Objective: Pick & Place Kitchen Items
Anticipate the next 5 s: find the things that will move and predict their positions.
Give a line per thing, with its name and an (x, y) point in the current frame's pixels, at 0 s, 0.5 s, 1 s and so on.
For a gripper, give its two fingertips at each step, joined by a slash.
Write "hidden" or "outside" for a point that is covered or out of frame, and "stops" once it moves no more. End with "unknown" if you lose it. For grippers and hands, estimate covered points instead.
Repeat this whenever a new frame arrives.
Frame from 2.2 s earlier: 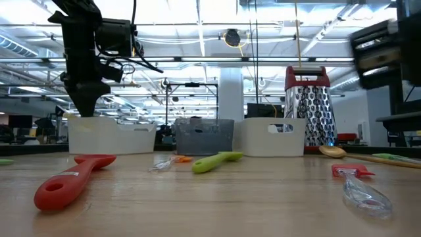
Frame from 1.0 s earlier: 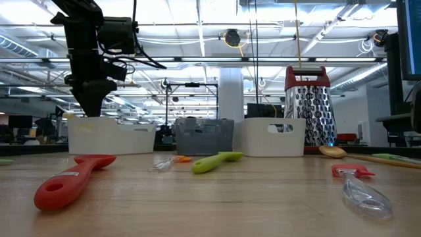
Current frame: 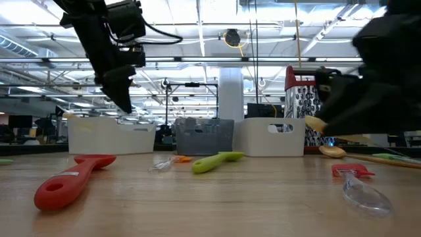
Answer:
yellow-handled knife: (353, 137) (311, 120) (273, 96) (253, 86) (242, 87) (231, 87) (225, 84) (223, 80) (220, 75) (222, 72) (203, 90)
robot's left gripper: (129, 111)/(132, 112) (161, 91)/(165, 89) (173, 80)/(178, 75) (184, 63)/(189, 56) (183, 65)/(185, 62) (178, 72)/(177, 73) (179, 71)/(180, 68) (182, 66)/(186, 59) (186, 63)/(190, 55) (188, 60)/(189, 58) (177, 71)/(179, 70)
robot's right gripper: (323, 125)/(315, 122) (267, 104)/(266, 101) (230, 84)/(231, 82) (216, 75)/(218, 73) (195, 77)/(196, 74) (194, 80)/(195, 77) (192, 76)/(194, 74) (191, 72)/(192, 69) (189, 62)/(191, 59) (189, 61)/(191, 57) (186, 60)/(190, 54)

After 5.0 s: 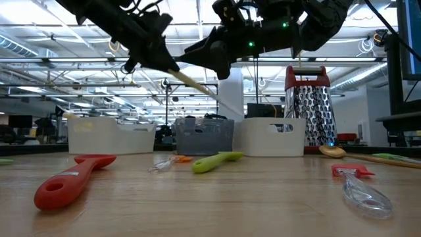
yellow-handled knife: (203, 90) (163, 81) (125, 78) (110, 97) (109, 113) (106, 126) hidden hidden hidden hidden hidden
robot's left gripper: (177, 71)/(179, 70) (145, 54)/(147, 53) (103, 59)/(105, 58) (94, 75)/(96, 74) (95, 96)/(98, 96) (84, 105)/(91, 106) (88, 103)/(93, 105) (97, 103)/(103, 104) (134, 91)/(139, 91) (143, 86)/(147, 86) (141, 88)/(146, 88)
robot's right gripper: (186, 60)/(190, 54) (187, 63)/(191, 57) (188, 65)/(191, 58) (188, 66)/(191, 59) (188, 66)/(191, 59) (188, 66)/(191, 59) (188, 66)/(191, 59) (189, 69)/(192, 64) (194, 91)/(194, 87) (218, 109)/(210, 110) (223, 120)/(213, 120)

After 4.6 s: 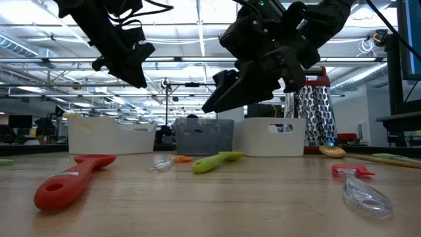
lime green spoon: (216, 161) (216, 161) (212, 161) (213, 162) (219, 163) (218, 138) (209, 98) (214, 93) (228, 97) (248, 116) (259, 125)
robot's right gripper: (218, 110)/(210, 110) (226, 135)/(216, 134) (227, 169)/(215, 167) (244, 184)/(229, 180) (241, 181)/(235, 180) (220, 147)/(217, 147) (201, 94)/(199, 94) (201, 94)/(201, 93) (218, 93)/(220, 93) (235, 110)/(237, 109) (244, 121)/(245, 121)

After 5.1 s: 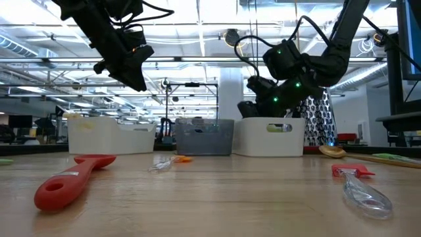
red spoon: (74, 178) (74, 178) (74, 178) (74, 178) (74, 178) (74, 178) (74, 178) (74, 178) (72, 178) (112, 174) (166, 123)
robot's left gripper: (142, 90)/(147, 90) (142, 90)/(147, 90) (142, 90)/(147, 90) (142, 90)/(147, 90) (148, 92)/(149, 91) (127, 98)/(124, 97) (131, 88)/(124, 88) (132, 108)/(98, 109) (116, 154)/(76, 160) (96, 178)/(83, 179) (157, 120)/(155, 121)
robot's right gripper: (243, 122)/(245, 122) (237, 116)/(242, 114) (228, 80)/(235, 80) (233, 81)/(238, 83) (237, 79)/(240, 81) (237, 79)/(240, 81) (237, 79)/(240, 81) (237, 79)/(240, 81) (237, 80)/(240, 82) (243, 87)/(246, 89) (240, 82)/(243, 85)

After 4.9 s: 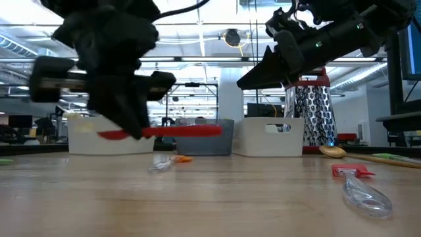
red spoon: (162, 132) (184, 90) (182, 84) (190, 64) (191, 60) (191, 61) (190, 67) (202, 84) (236, 89) (250, 105) (255, 119)
robot's left gripper: (145, 132)/(143, 133) (179, 92)/(179, 93) (180, 85)/(180, 86) (192, 63)/(192, 63) (194, 60)/(195, 61) (194, 60)/(195, 60) (195, 60)/(197, 60) (192, 62)/(196, 64) (191, 65)/(196, 67) (188, 73)/(193, 75) (190, 78)/(195, 80)
robot's right gripper: (240, 83)/(244, 86) (240, 80)/(244, 85) (243, 84)/(250, 88) (234, 58)/(242, 67) (215, 48)/(219, 60) (200, 44)/(204, 52) (201, 47)/(202, 49) (202, 65)/(203, 66) (231, 60)/(232, 60) (242, 91)/(243, 92) (244, 113)/(246, 114)

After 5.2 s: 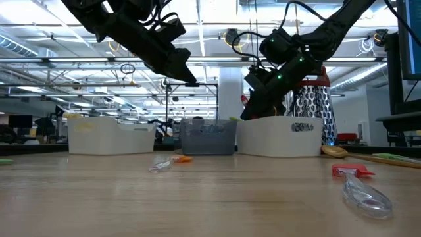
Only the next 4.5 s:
robot's left gripper: (191, 79)/(196, 80) (190, 80)/(195, 81) (184, 90)/(189, 91) (156, 102)/(160, 102) (100, 121)/(106, 115) outside outside outside outside outside
robot's right gripper: (245, 115)/(247, 116) (244, 114)/(248, 114) (236, 108)/(240, 107) (231, 104)/(235, 104) (219, 86)/(223, 88) (215, 78)/(219, 80) (215, 76)/(218, 76) (212, 68)/(216, 69) (211, 63)/(215, 65) (211, 63)/(215, 64)

